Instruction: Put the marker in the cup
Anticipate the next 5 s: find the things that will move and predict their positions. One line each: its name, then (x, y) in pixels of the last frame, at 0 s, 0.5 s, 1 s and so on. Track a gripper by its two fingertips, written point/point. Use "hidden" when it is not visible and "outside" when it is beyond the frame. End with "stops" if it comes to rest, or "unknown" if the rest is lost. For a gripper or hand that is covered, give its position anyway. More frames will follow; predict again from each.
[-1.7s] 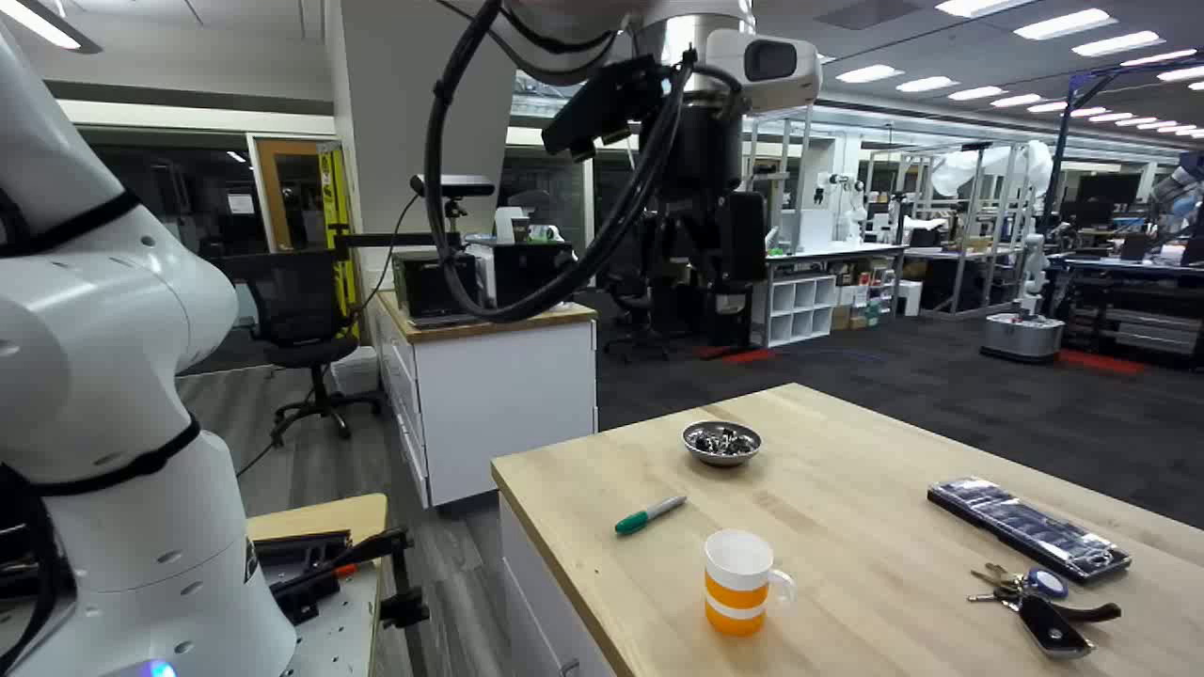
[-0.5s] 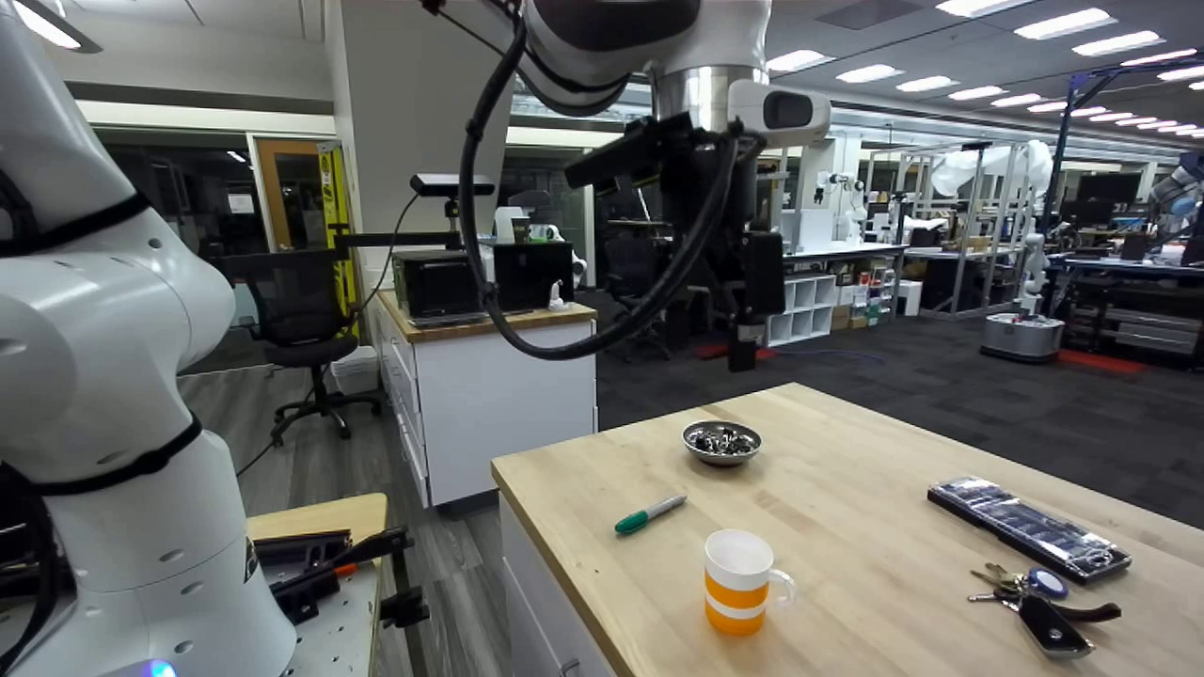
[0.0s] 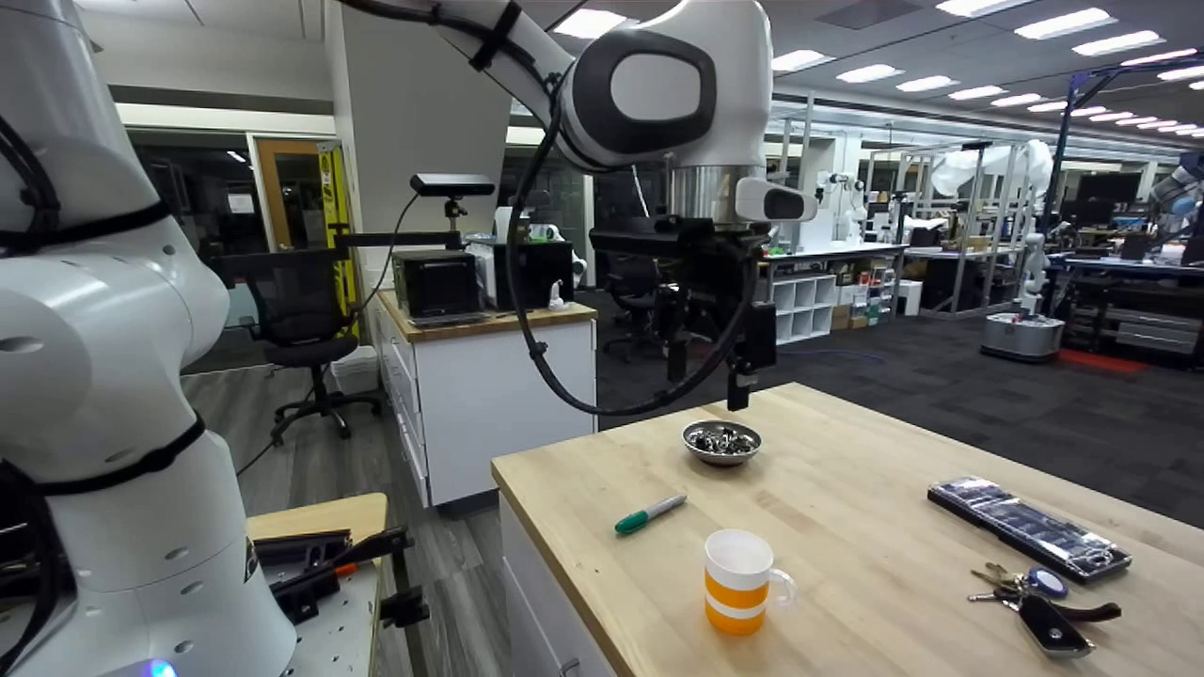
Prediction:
gripper: (737, 408)/(680, 383) (703, 405)/(653, 381) (689, 407)/(643, 383) (679, 407)/(637, 384) (679, 407)/(636, 385) (664, 424)/(621, 402) (650, 444)/(606, 422) (647, 463)/(604, 441) (646, 465)/(604, 443) (648, 480)/(605, 456) (656, 506)/(614, 480)

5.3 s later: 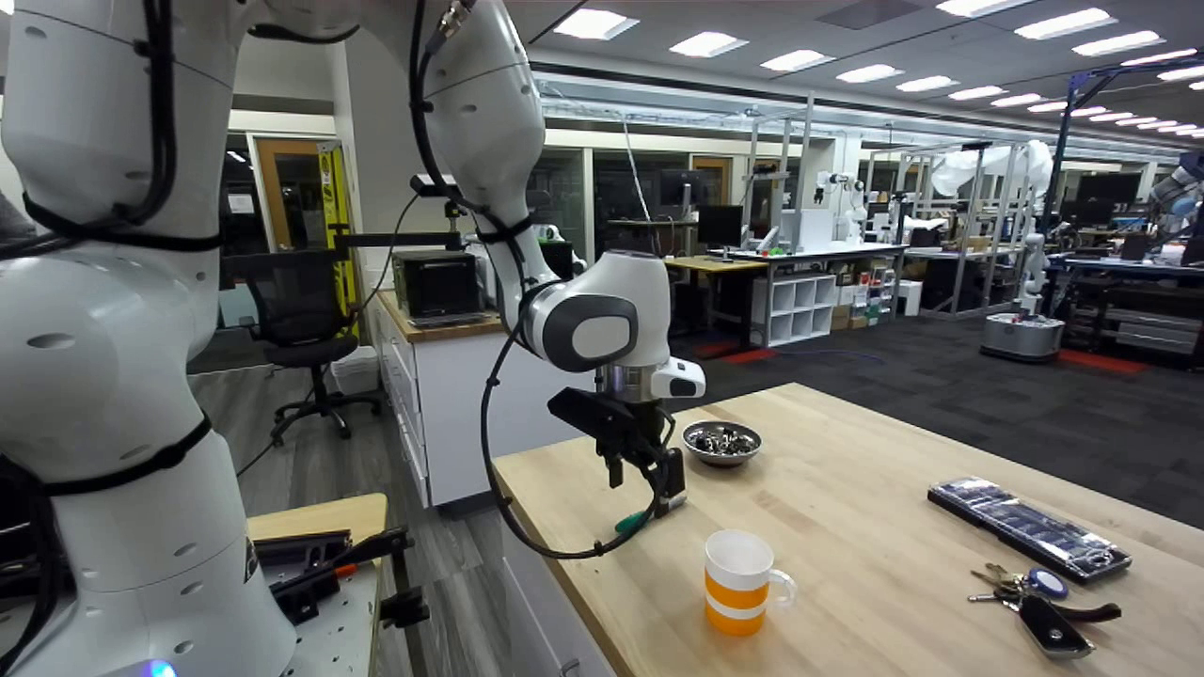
green-capped marker: (651, 513) (651, 513) (651, 513) (651, 513) (651, 513) (650, 508) (655, 498) (669, 465) (677, 443) (677, 449) (671, 466)
gripper: (660, 512)/(618, 486) (661, 516)/(619, 489) (660, 520)/(619, 492) (655, 533)/(615, 502) (648, 532)/(626, 515) (642, 521)/(634, 514) (649, 515)/(640, 508) (661, 485)/(651, 478) (671, 459)/(660, 452) (668, 464)/(656, 456) (664, 477)/(651, 468)

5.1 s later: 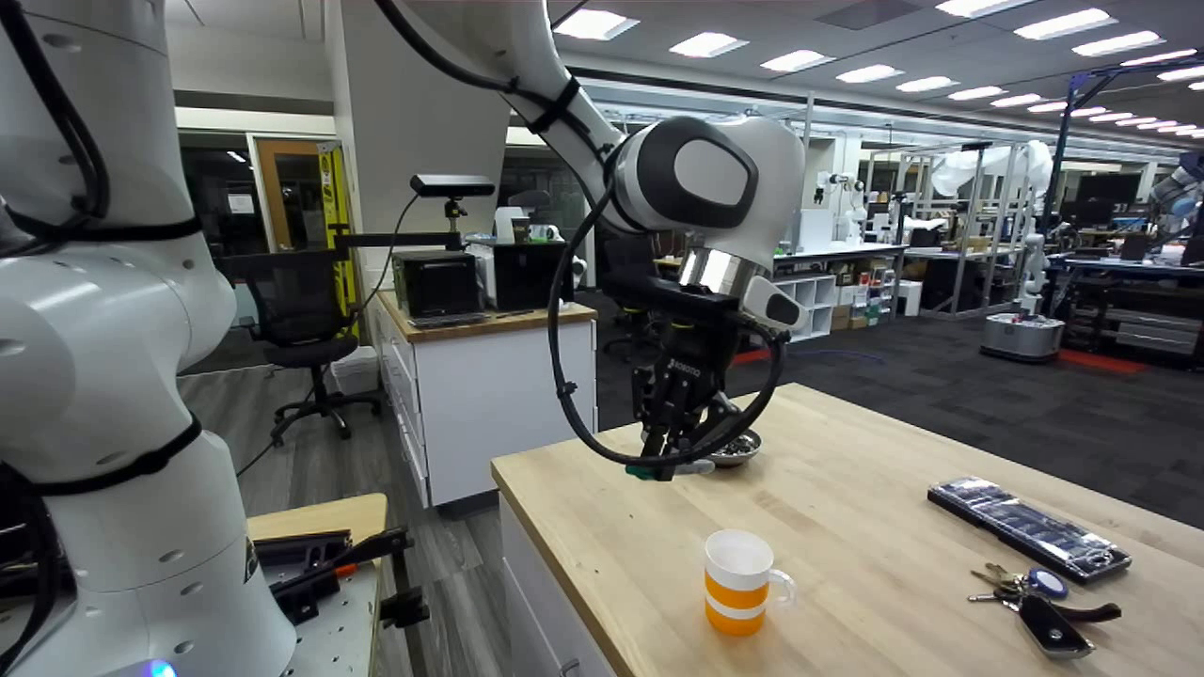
green-capped marker: (670, 468) (670, 488) (677, 507) (694, 518) (718, 520) (727, 527) (728, 536) (729, 544) (732, 561) (734, 575) (734, 575)
gripper: (663, 479)/(650, 471) (662, 499)/(648, 489) (668, 522)/(654, 511) (684, 530)/(669, 518) (718, 528)/(702, 517) (728, 536)/(711, 524) (731, 538)/(715, 526) (727, 546)/(711, 534) (725, 553)/(706, 537) (759, 553)/(705, 513) (798, 536)/(725, 491)

